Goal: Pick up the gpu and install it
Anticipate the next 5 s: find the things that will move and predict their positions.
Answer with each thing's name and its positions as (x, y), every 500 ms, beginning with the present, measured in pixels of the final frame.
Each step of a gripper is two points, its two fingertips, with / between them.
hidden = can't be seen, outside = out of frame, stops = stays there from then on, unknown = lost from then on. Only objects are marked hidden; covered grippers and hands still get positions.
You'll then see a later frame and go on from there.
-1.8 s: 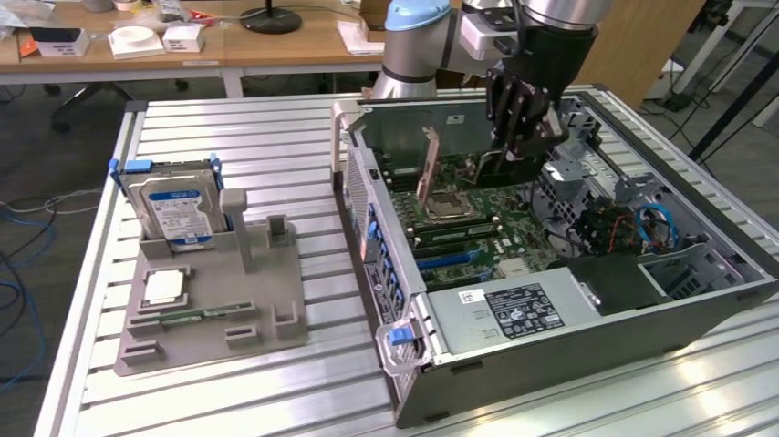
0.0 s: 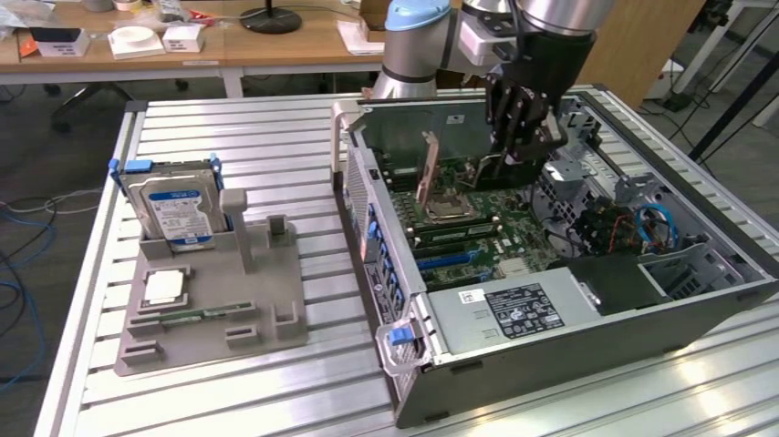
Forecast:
graphics card with metal bracket: (483, 175) (483, 177) (483, 180) (482, 183) (481, 186) (481, 189) (482, 190) stops
gripper: (494, 167)/(500, 176) (494, 170)/(500, 179) (494, 172)/(500, 181) (494, 176)/(499, 185) (493, 179)/(498, 188) (493, 181)/(498, 190) (494, 182)/(499, 191) stops

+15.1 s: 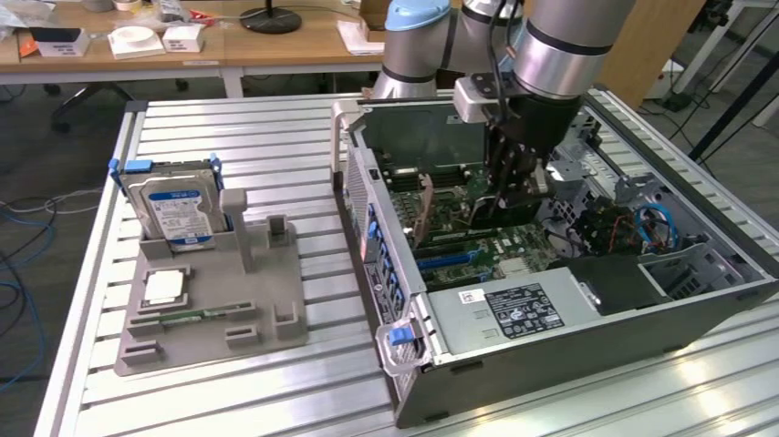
graphics card with metal bracket: (477, 215) (474, 218) (472, 220) (470, 224) (469, 226) (466, 229) (463, 232) (461, 234) (458, 237) stops
gripper: (490, 207)/(495, 216) (487, 210)/(492, 219) (484, 213)/(489, 222) (482, 216)/(487, 226) (481, 219)/(485, 229) (479, 222)/(483, 231) (474, 225)/(478, 234) (472, 226)/(476, 236) (469, 229)/(473, 238) (467, 231)/(471, 240) (464, 233)/(468, 242)

